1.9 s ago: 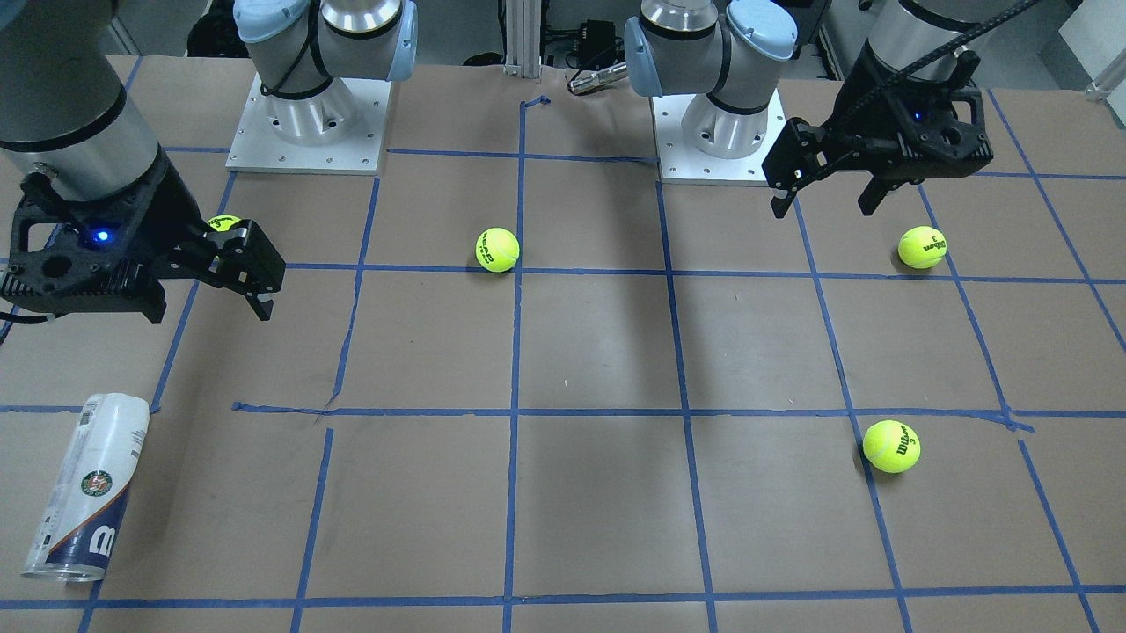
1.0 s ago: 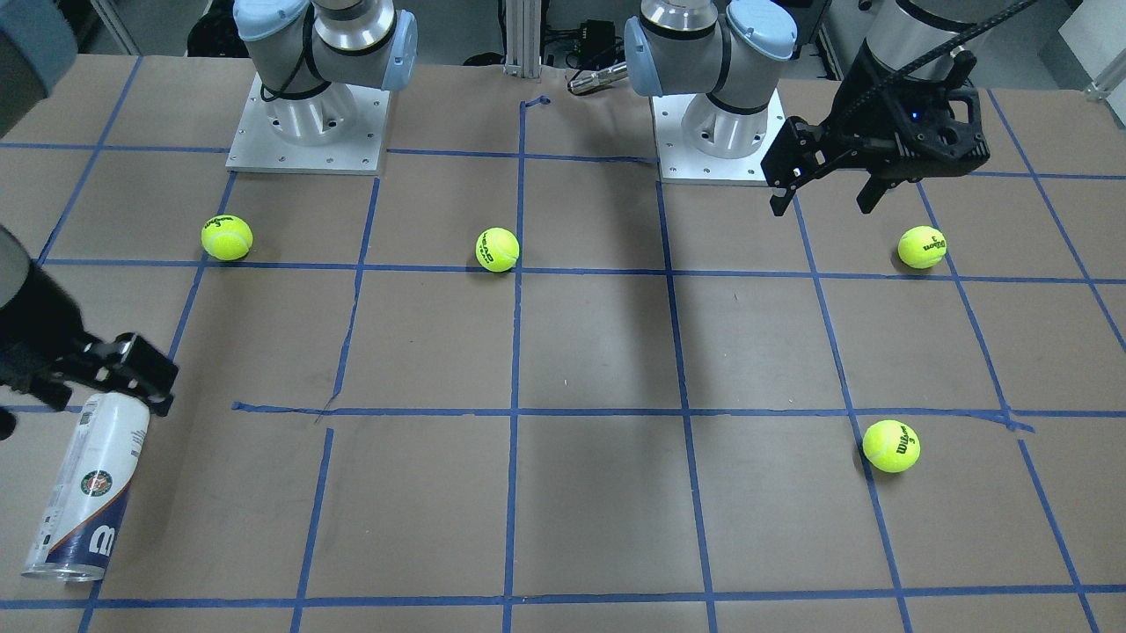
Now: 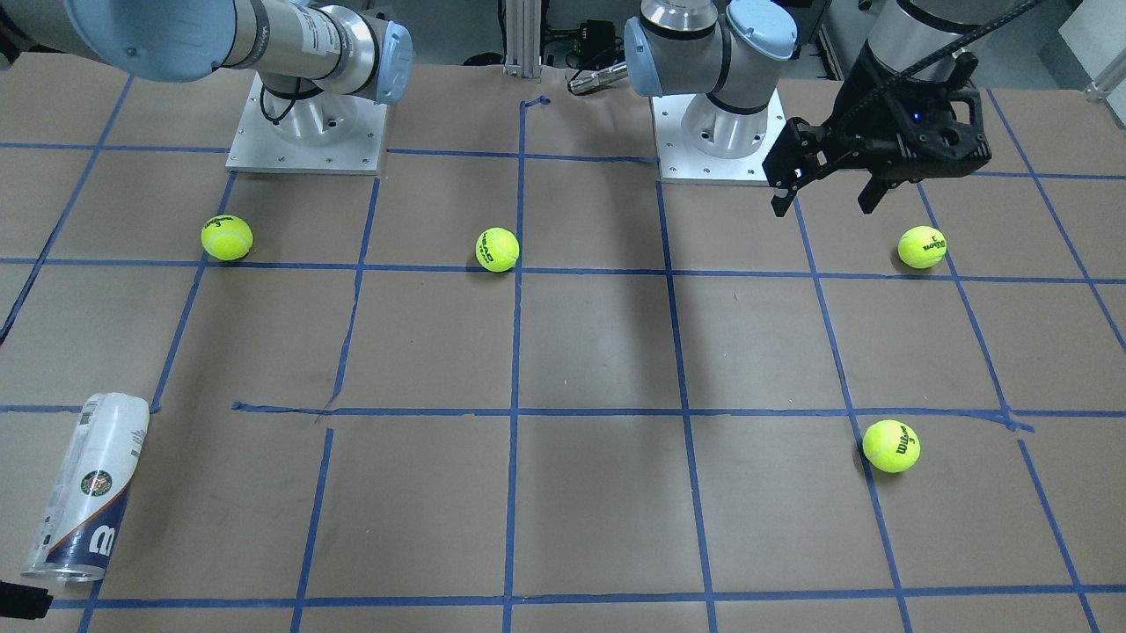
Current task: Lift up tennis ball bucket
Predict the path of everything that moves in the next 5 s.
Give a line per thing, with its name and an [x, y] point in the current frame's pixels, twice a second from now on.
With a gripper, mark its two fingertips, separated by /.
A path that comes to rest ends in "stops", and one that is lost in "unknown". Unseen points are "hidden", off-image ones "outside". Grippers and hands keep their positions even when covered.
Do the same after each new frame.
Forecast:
white and blue tennis ball can: [90, 485] [90, 485] [90, 485] [90, 485] [98, 485] [174, 486] [251, 487] [391, 485] [502, 479] [537, 470] [545, 472]
robot's right gripper: [42, 608]/outside [69, 584]/outside [97, 565]/[20, 570] [105, 568]/[32, 571] [100, 569]/[37, 569] [132, 575]/[64, 579] [323, 545]/[254, 582] [495, 492]/[464, 555] [602, 440]/[603, 498] [615, 428]/[621, 484] [578, 434]/[567, 505]

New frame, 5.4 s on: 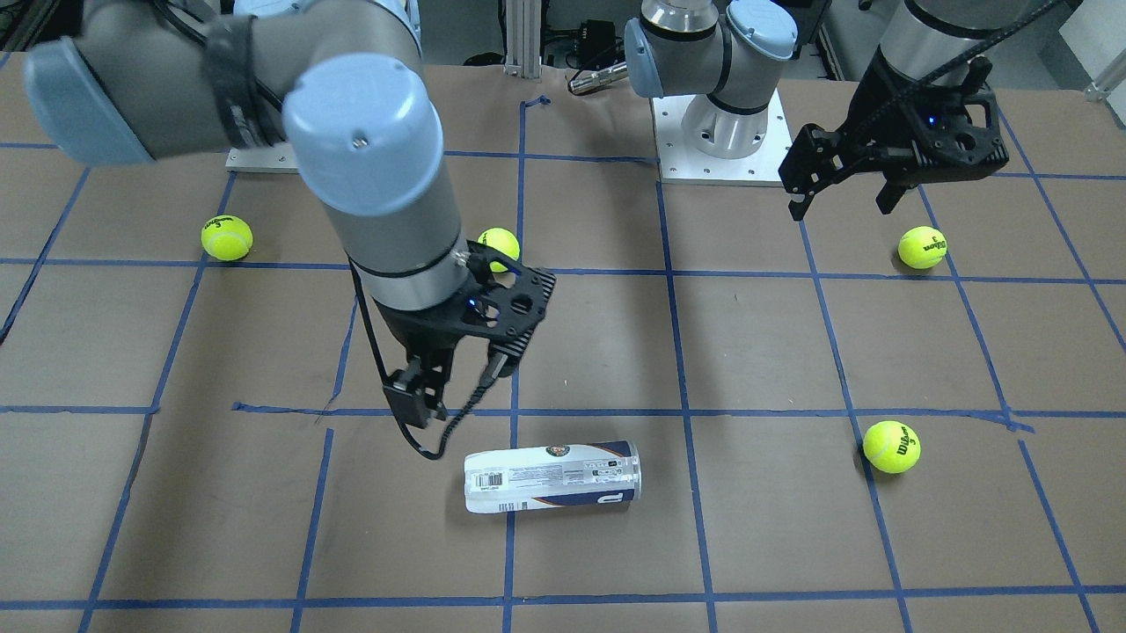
white and blue tennis ball can: [551, 475] [551, 475] [551, 475] [551, 475] [551, 475] [551, 475] [551, 475] [551, 475] [549, 474] [546, 473] [590, 481]
robot's left gripper: [876, 210]/[796, 216] [840, 269]/[765, 273] [750, 386]/[693, 389] [699, 472]/[644, 474] [651, 494]/[598, 490] [638, 499]/[587, 492] [643, 498]/[591, 491] [638, 471]/[588, 470] [615, 464]/[571, 466] [580, 463]/[567, 464] [611, 487]/[607, 488]
robot's right gripper: [476, 339]/[438, 414] [373, 261]/[295, 326] [332, 214]/[235, 260] [308, 210]/[201, 225] [290, 192]/[184, 192] [303, 199]/[203, 197] stops

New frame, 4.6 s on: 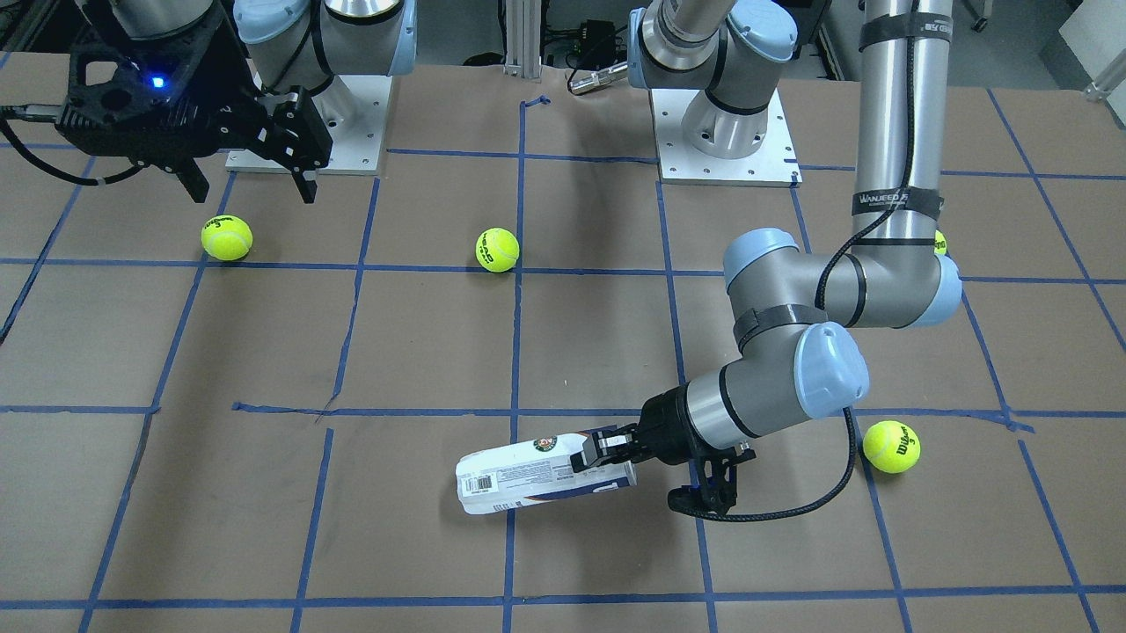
white and blue tennis ball can: [545, 473] [600, 482] [654, 492] [654, 482] [638, 465] stops
robot's left gripper: [581, 465]/[571, 466] [624, 491]/[621, 492] [655, 486]/[653, 486] [628, 469]/[625, 469] [615, 452]/[610, 452] [616, 446]/[598, 445] [654, 416]/[578, 410] [795, 352]/[702, 351] [905, 277]/[817, 282] [887, 242]/[799, 247] [854, 226]/[766, 228]
robot's right gripper: [309, 199]/[210, 198] [309, 199]/[210, 198] [309, 199]/[210, 198] [308, 199]/[210, 198] [303, 200]/[203, 198] [300, 198]/[199, 196] [298, 194]/[196, 192] [279, 190]/[188, 187] [240, 194]/[219, 193] [230, 189]/[228, 189] [275, 182]/[187, 178]

